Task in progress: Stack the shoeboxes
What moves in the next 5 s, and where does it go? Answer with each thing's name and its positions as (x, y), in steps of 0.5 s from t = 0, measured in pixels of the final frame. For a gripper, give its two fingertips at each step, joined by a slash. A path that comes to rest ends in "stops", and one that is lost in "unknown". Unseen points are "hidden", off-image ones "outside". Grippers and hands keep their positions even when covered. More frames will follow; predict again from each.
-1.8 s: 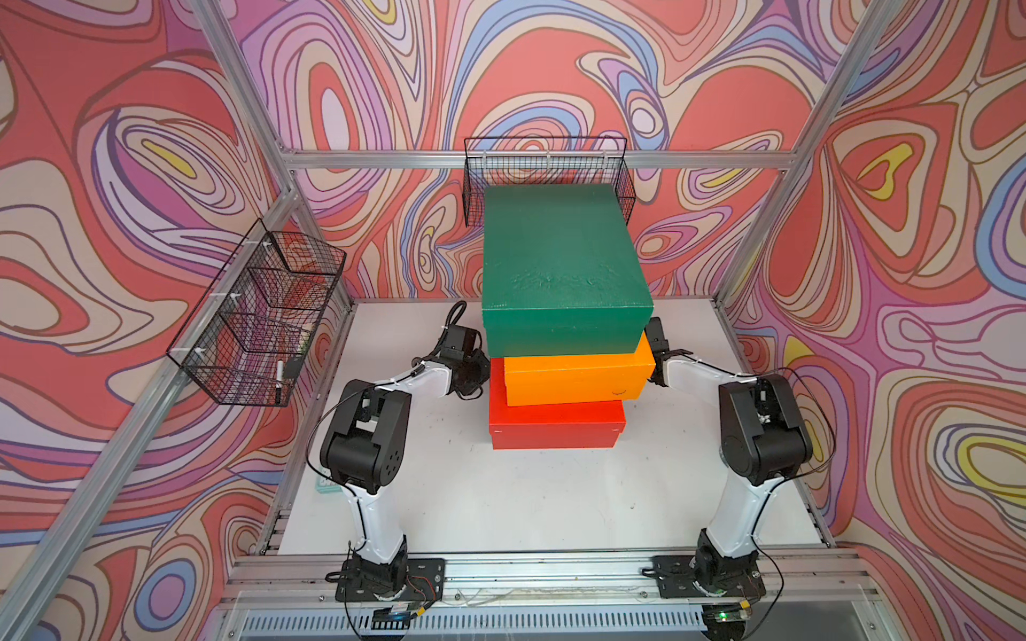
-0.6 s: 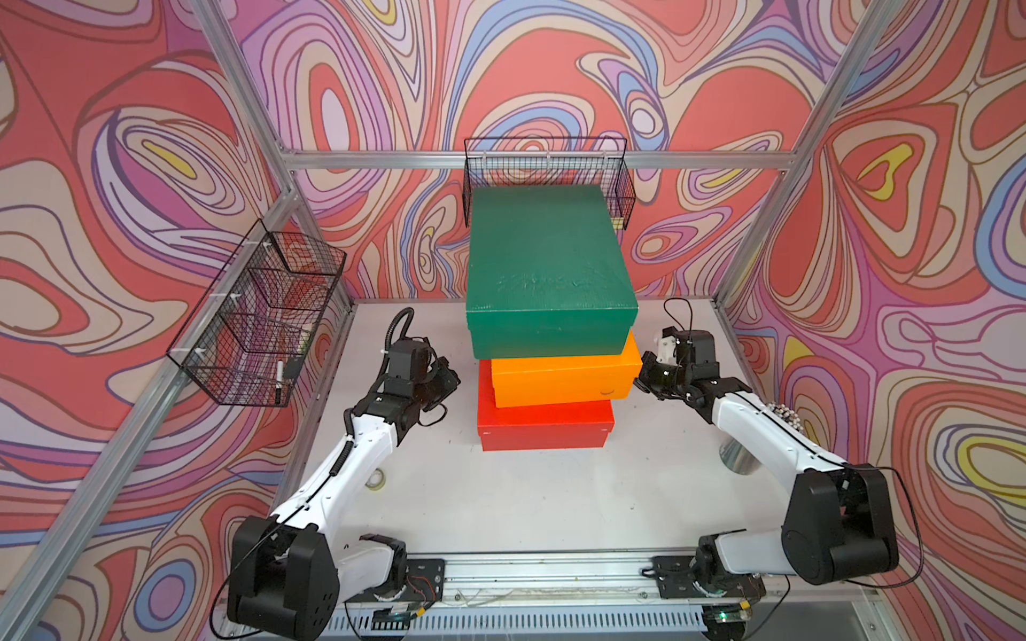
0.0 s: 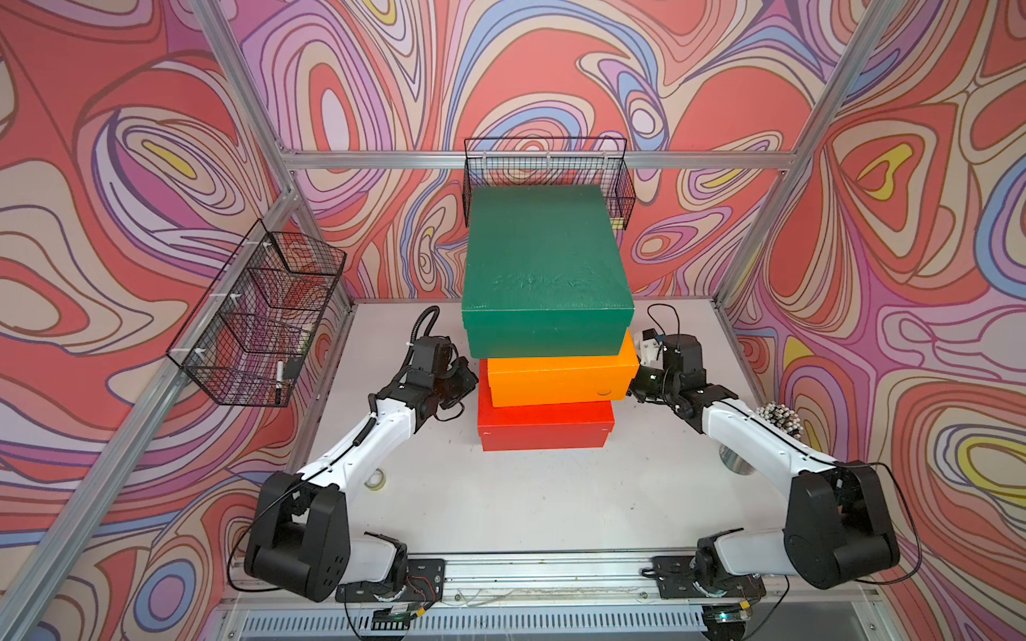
red shoebox: (542, 378) (546, 370) (549, 363) (550, 356) (548, 357) (548, 357) (547, 357) (546, 358) (545, 359) (546, 365) (548, 372)
robot's left gripper: (475, 376)/(475, 376) (485, 355)/(485, 355) (493, 339)/(493, 339) (494, 333)/(494, 333) (484, 341)/(487, 338) (463, 364)/(474, 353) (481, 397)/(483, 394) (482, 424)/(485, 422) (478, 412)/(478, 412) (486, 402)/(486, 402) (490, 417)/(490, 417)
robot's right gripper: (598, 370)/(599, 371) (598, 360)/(599, 360) (601, 354)/(601, 354) (602, 352)/(603, 352) (599, 349)/(599, 349) (613, 369)/(614, 370) (597, 394)/(598, 395) (597, 416)/(597, 417) (600, 415)/(601, 416) (590, 400)/(591, 400) (597, 415)/(597, 416)

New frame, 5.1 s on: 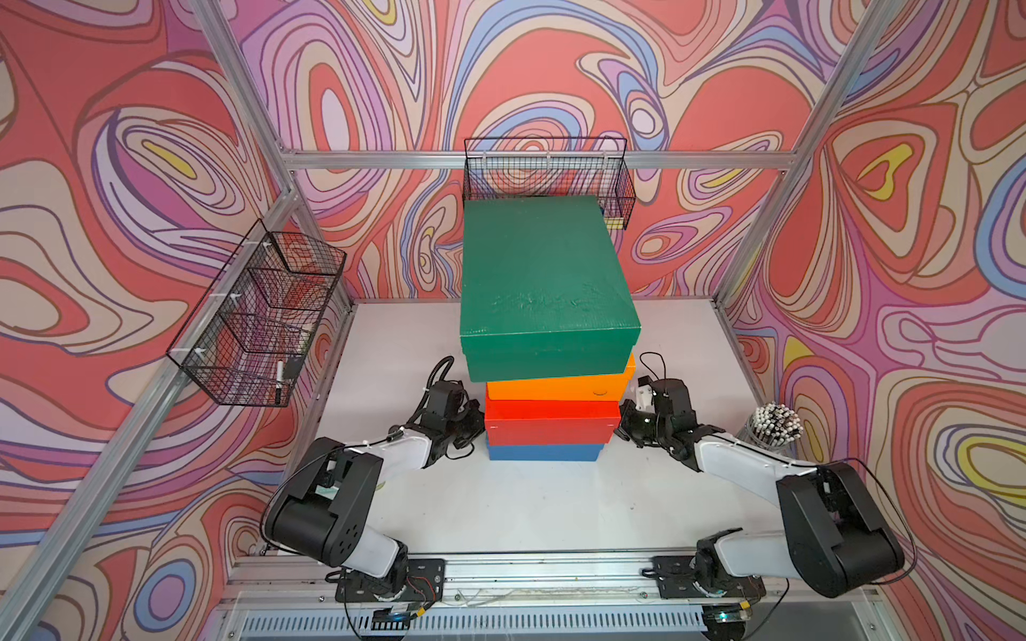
robot's left gripper: (490, 419)/(490, 419) (465, 409)/(465, 409) (467, 410)/(467, 410) (486, 404)/(486, 404) (489, 396)/(489, 396) (486, 392)/(486, 392) (481, 394)/(481, 394) (481, 395)/(481, 395) (480, 392)/(480, 392) (459, 392)/(461, 391) (465, 366)/(467, 365)
robot's right gripper: (598, 418)/(598, 418) (617, 409)/(617, 409) (615, 401)/(616, 402) (606, 402)/(607, 402) (606, 398)/(607, 398) (605, 398)/(606, 398) (603, 402)/(604, 402) (605, 400)/(605, 401) (606, 399)/(607, 400) (619, 396)/(619, 396) (623, 362)/(624, 362)

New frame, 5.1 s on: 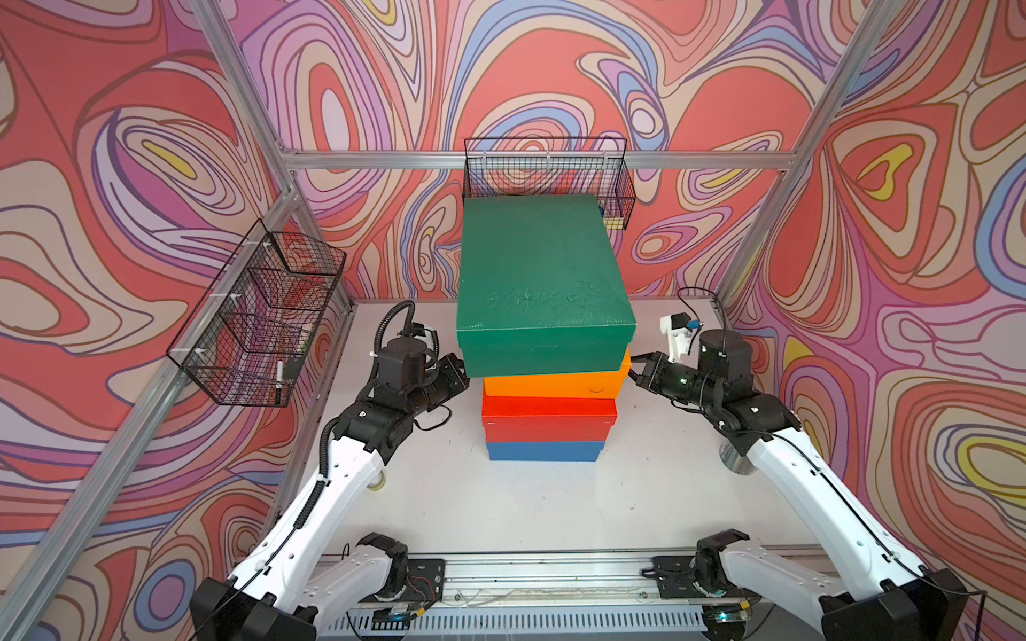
robot's right gripper: (620, 362)/(620, 362) (613, 365)/(614, 366) (618, 371)/(618, 371) (618, 376)/(619, 376) (619, 379)/(620, 379) (619, 381)/(619, 382) (618, 380)/(618, 380) (617, 375)/(617, 375) (620, 380)/(620, 380) stops

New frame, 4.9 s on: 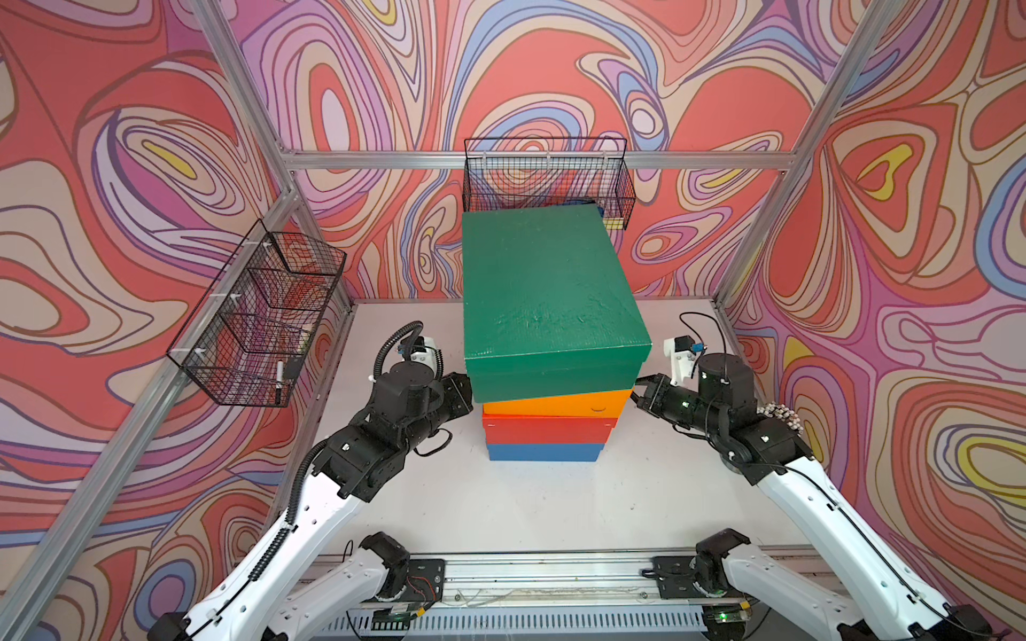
green shoebox: (548, 298) (548, 298) (556, 294) (558, 289) (556, 288) (556, 288) (559, 287) stops
robot's left gripper: (469, 379)/(473, 378) (447, 352)/(453, 350) (480, 339)/(486, 338) (477, 325)/(482, 324) (471, 323)/(476, 321) (475, 321)/(479, 319) (478, 320)/(482, 318) (477, 319)/(484, 317) (475, 320)/(484, 316) (470, 323)/(486, 317) (449, 322)/(465, 316)
robot's right gripper: (622, 383)/(623, 384) (649, 364)/(649, 364) (632, 332)/(633, 332) (630, 327)/(631, 328) (627, 329)/(628, 330) (628, 331)/(628, 332) (631, 331)/(631, 332) (631, 332)/(632, 333) stops

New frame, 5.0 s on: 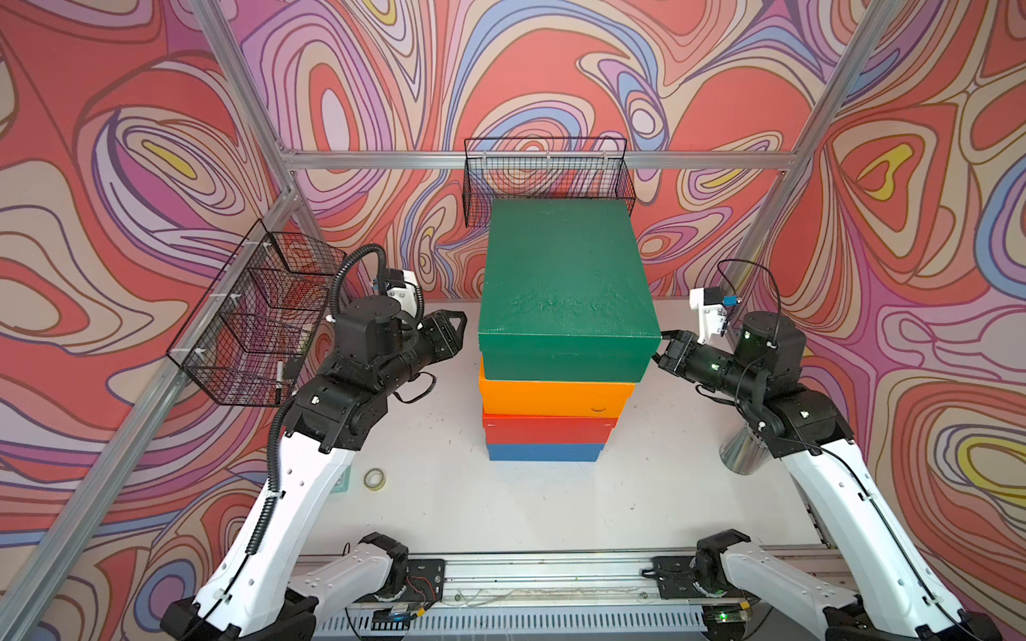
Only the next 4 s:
robot's left gripper: (449, 322)/(465, 316) (458, 324)/(472, 318) (459, 324)/(473, 318) (417, 350)/(457, 338) (414, 371)/(457, 368) (407, 392)/(447, 394) (398, 387)/(437, 388) (388, 392)/(427, 389) (388, 390)/(427, 386)
robot's right gripper: (637, 336)/(638, 337) (636, 336)/(636, 336) (636, 336)/(636, 336) (641, 348)/(662, 356) (639, 352)/(679, 361) (650, 368)/(692, 375) (664, 366)/(704, 376) (654, 371)/(692, 377) (653, 367)/(690, 372)

